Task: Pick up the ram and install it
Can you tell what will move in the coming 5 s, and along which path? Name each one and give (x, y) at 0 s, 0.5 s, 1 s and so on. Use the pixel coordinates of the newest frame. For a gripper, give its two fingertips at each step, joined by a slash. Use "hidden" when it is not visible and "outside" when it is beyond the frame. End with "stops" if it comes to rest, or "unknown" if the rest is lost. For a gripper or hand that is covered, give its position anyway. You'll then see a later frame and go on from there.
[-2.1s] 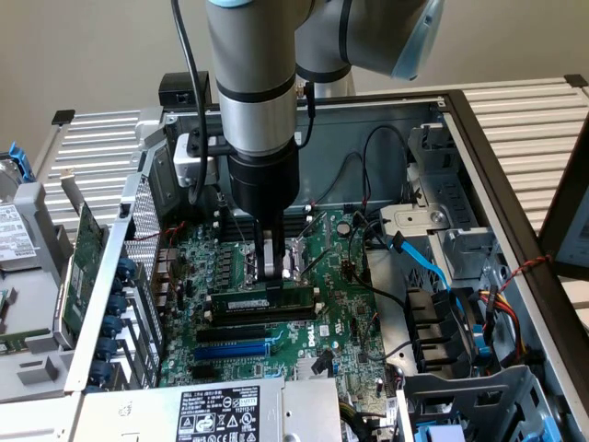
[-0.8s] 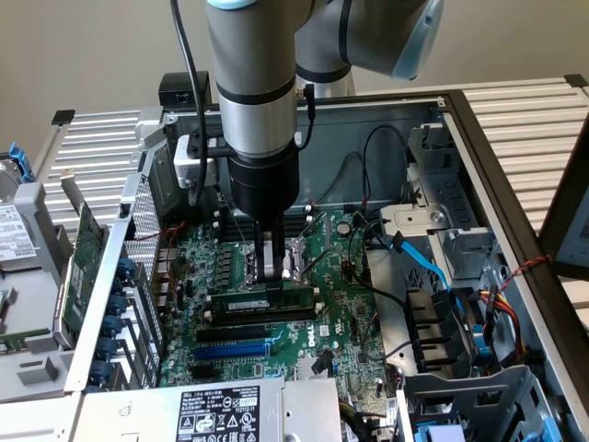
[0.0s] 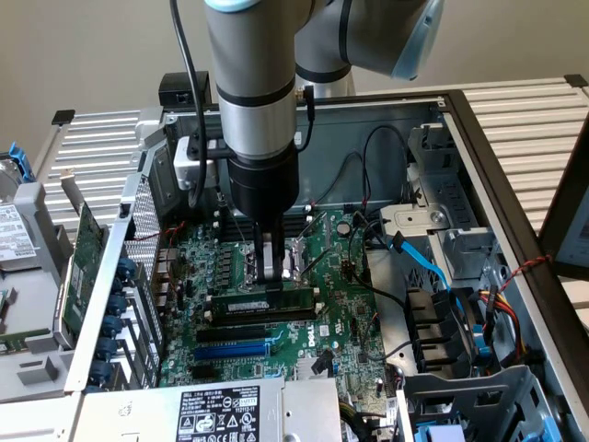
black robot gripper: (274, 308)/(274, 304) (274, 309)/(274, 301) (274, 310)/(273, 298) (274, 311)/(273, 296) (274, 305)/(273, 294) (273, 296)/(273, 292) (272, 294)/(272, 290) (272, 293)/(272, 289) stops

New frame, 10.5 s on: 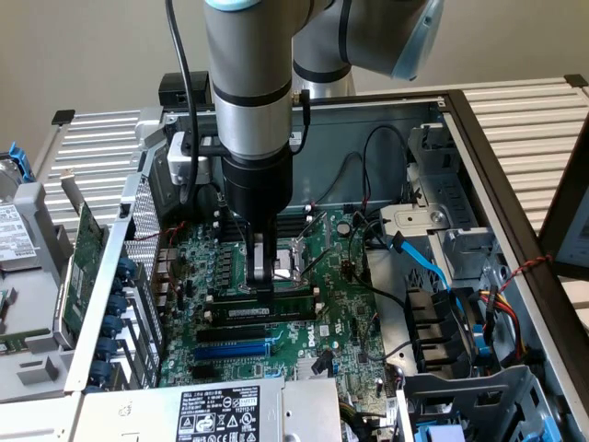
black robot gripper: (265, 302)/(265, 298) (265, 303)/(265, 299) (265, 304)/(265, 300) (265, 305)/(265, 301) (265, 300)/(265, 296) (264, 295)/(264, 291) (264, 290)/(264, 287) stops

